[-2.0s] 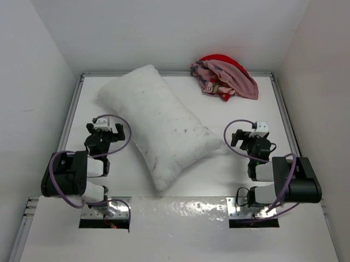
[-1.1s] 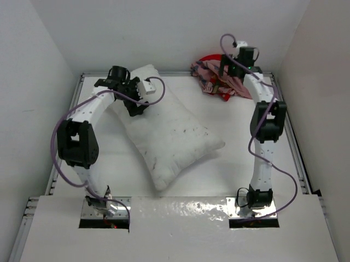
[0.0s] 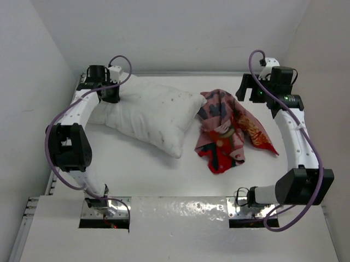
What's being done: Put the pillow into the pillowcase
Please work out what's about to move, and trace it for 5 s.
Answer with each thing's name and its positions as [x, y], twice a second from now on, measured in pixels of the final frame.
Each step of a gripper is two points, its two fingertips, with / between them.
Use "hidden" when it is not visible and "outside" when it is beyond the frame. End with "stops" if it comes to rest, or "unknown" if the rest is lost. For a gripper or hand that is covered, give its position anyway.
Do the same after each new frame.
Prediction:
white pillow: [139, 110] [139, 110] [139, 110] [139, 110] [139, 110] [139, 110] [139, 110] [139, 110] [139, 110] [135, 100] [137, 108]
red and pink patterned pillowcase: [229, 130] [229, 132] [229, 131] [229, 131] [228, 131] [226, 125] [244, 120] [221, 118] [221, 118] [221, 119] [225, 137]
robot's left gripper: [118, 99]/[120, 100] [106, 92]/[116, 95] [102, 87]/[113, 90] [103, 80]/[114, 84] [102, 85]/[113, 89] [99, 85]/[111, 90] [109, 72]/[122, 79] [139, 99]/[146, 118] [143, 135]/[144, 147] [138, 112]/[138, 113] [147, 117]/[152, 135]
robot's right gripper: [237, 94]/[257, 94] [210, 124]/[226, 120] [221, 86]/[222, 85] [213, 123]/[232, 118] [212, 137]/[217, 136] [236, 96]/[237, 96] [238, 50]/[241, 50] [216, 105]/[227, 106] [203, 93]/[216, 98] [206, 118]/[206, 118] [211, 147]/[226, 139]

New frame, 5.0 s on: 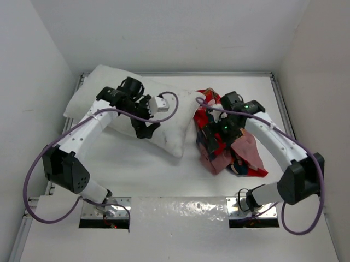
white pillow: [137, 108] [136, 107] [133, 105] [129, 109] [136, 119] [138, 112] [145, 106] [146, 106] [146, 105] [145, 104] [144, 101]
robot's left gripper: [145, 118]/[151, 136] [159, 79]/[165, 97] [166, 100]/[167, 101] [149, 99]/[149, 101] [163, 112]/[163, 114] [166, 96]/[167, 97] [171, 87]/[178, 92] [166, 90]/[167, 92] [171, 117]/[172, 135] [171, 111]/[172, 112] [174, 112]/[175, 114]
robot's right gripper: [210, 151]/[226, 143] [200, 120]/[212, 113] [209, 124]/[209, 124] [218, 100]/[218, 100] [209, 97]/[210, 97] [201, 117]/[202, 117] [202, 105]/[215, 103] [223, 122]/[232, 123] [208, 134]/[219, 139] [205, 133]/[205, 133] [201, 130]/[205, 130]

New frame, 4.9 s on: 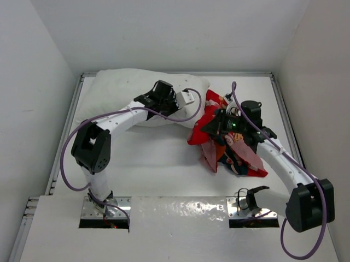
white pillow: [143, 99] [146, 109] [134, 101] [127, 93] stops
red and pink patterned pillowcase: [226, 138] [226, 140] [224, 139] [224, 139] [219, 139] [219, 142] [219, 143] [219, 143] [218, 141] [217, 138] [216, 137]
robot's left gripper: [173, 110]/[174, 112] [163, 135]/[164, 136] [148, 132]/[149, 133] [151, 103]/[157, 109] [192, 117]/[197, 126] [197, 105]/[202, 116] [202, 111]/[205, 122] [207, 125]/[208, 129] [208, 106]/[209, 107] [206, 104]/[207, 105] [204, 102]/[205, 103]
robot's right gripper: [201, 129]/[201, 129] [214, 133]/[227, 134] [206, 123]/[214, 125] [211, 113]/[212, 113] [208, 107]/[208, 107] [210, 119]/[210, 119] [210, 122]/[211, 122] [211, 121]/[212, 121] [214, 122]/[231, 114] [208, 126]/[210, 125] [198, 129]/[203, 126]

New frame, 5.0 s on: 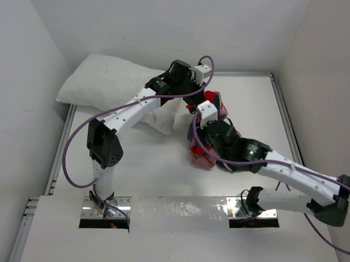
white pillow: [126, 91] [126, 91] [126, 91] [126, 91] [126, 91] [126, 91] [126, 92] [127, 94] [130, 101] [132, 116] [134, 131]
robot's left gripper: [204, 102]/[205, 103] [204, 102]/[205, 103] [194, 96]/[204, 105] [179, 102]/[188, 108] [131, 71]/[147, 77] [106, 80]/[122, 83] [102, 85]/[118, 91] [103, 93]/[119, 102] [123, 117]/[124, 118] [125, 126]/[133, 144] [167, 85]/[175, 91]
robot's right gripper: [193, 130]/[204, 124] [200, 138]/[210, 134] [240, 143]/[241, 143] [244, 121]/[253, 121] [198, 109]/[207, 102] [187, 114]/[193, 104] [193, 110]/[197, 104] [198, 110]/[198, 109] [231, 83]/[232, 83] [220, 75]/[221, 75] [195, 89]/[195, 89]

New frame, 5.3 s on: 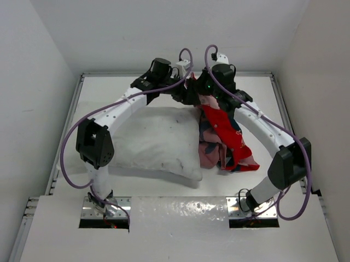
white pillow: [135, 140] [135, 140] [135, 140] [135, 140] [135, 140] [135, 140] [135, 140] [135, 140] [137, 139] [142, 140] [151, 145]
robot's left gripper: [192, 97]/[199, 102] [196, 93]/[197, 93] [187, 84]/[188, 85] [188, 91]/[189, 92] [188, 91]/[189, 92] [187, 91]/[188, 92] [181, 87]/[190, 96] [163, 90]/[165, 109] [170, 112]/[170, 124] [162, 120]/[162, 121] [176, 135]/[176, 136]
robot's right gripper: [194, 83]/[194, 83] [194, 84]/[195, 84] [215, 81]/[224, 80] [206, 106]/[221, 103] [195, 104]/[208, 101] [213, 107]/[213, 107] [236, 99]/[236, 99] [228, 98]/[229, 98] [224, 99]/[225, 99] [215, 97]/[216, 97] [210, 92]/[211, 92]

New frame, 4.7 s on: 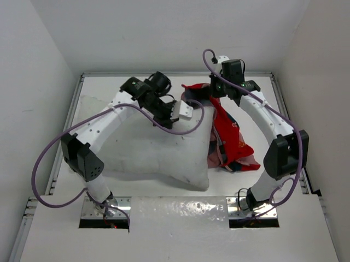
white pillow: [145, 141] [152, 142] [152, 137] [150, 130] [147, 124] [145, 119] [145, 118] [145, 118] [146, 117] [150, 118] [152, 115]
red and pink patterned pillowcase: [222, 131] [225, 133] [225, 134] [225, 136] [225, 138] [224, 137] stops
robot's left gripper: [171, 127]/[171, 128] [178, 137]/[177, 138] [178, 116]/[178, 118] [174, 107]/[175, 108] [170, 100]/[171, 101] [164, 85]/[177, 94] [177, 97]/[179, 105] [174, 121]/[177, 136] [180, 128]/[180, 129] [188, 124]/[188, 125] [193, 114]/[194, 115]
robot's right gripper: [210, 92]/[211, 92] [211, 93]/[211, 93] [212, 95]/[212, 95] [213, 97]/[214, 97] [202, 110]/[203, 109] [195, 109]/[209, 106] [222, 119]/[227, 119] [217, 144]/[225, 145] [224, 143]/[224, 143] [221, 121]/[221, 121] [206, 135]/[206, 135]

